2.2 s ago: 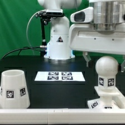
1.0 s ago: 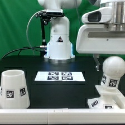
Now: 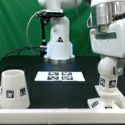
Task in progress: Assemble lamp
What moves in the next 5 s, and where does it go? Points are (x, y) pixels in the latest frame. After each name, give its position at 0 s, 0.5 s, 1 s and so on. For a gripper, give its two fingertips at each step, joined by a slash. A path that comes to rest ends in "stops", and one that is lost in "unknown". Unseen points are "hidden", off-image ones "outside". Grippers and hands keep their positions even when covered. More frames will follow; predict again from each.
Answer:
gripper: (108, 70)/(118, 73) (100, 71)/(119, 74) (95, 72)/(121, 74) (97, 72)/(122, 71) (99, 71)/(121, 71) (99, 71)/(118, 73) (102, 70)/(116, 74) (110, 70)/(113, 73) (101, 70)/(119, 73) (97, 71)/(121, 72) (95, 70)/(122, 71)

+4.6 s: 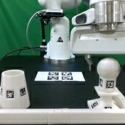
white lamp bulb: (108, 74) (108, 74) (108, 74) (108, 74) (107, 73) (107, 74) (107, 74) (107, 74) (106, 73) stops
white lamp base: (105, 100) (105, 100) (105, 100) (106, 100) (106, 100) (106, 100) (105, 101) (104, 100) (103, 100) stops
gripper: (96, 70)/(122, 72) (95, 71)/(122, 71) (99, 72)/(120, 72) (98, 72)/(121, 73) (98, 71)/(118, 74) (102, 71)/(114, 74) (107, 70)/(111, 75) (112, 71)/(106, 74) (112, 70)/(106, 75) (106, 52)/(105, 53) (97, 52)/(99, 53)

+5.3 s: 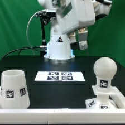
white lamp shade: (14, 90) (14, 90) (14, 90) (14, 90) (14, 91) (16, 91) (17, 91) (32, 78) (45, 62) (59, 52) (73, 45)
gripper: (74, 50)/(82, 49) (72, 52)/(80, 52) (36, 52)/(52, 54) (32, 56)/(48, 57) (15, 73)/(29, 77) (17, 79)/(30, 84) (22, 81)/(24, 82) (34, 69)/(35, 69) (50, 42)/(51, 41) (62, 39)/(63, 38) (82, 24)/(83, 23)

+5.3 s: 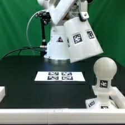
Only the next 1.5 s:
white lamp bulb: (105, 73) (104, 74) (95, 74) hidden
white lamp base: (103, 100) (101, 100) (93, 100) (90, 100)
white lamp shade: (82, 40) (91, 49) (93, 64) (92, 78)
gripper: (82, 22)/(83, 21) (92, 28)/(93, 28) (94, 46)/(95, 46) (92, 55)/(95, 54)

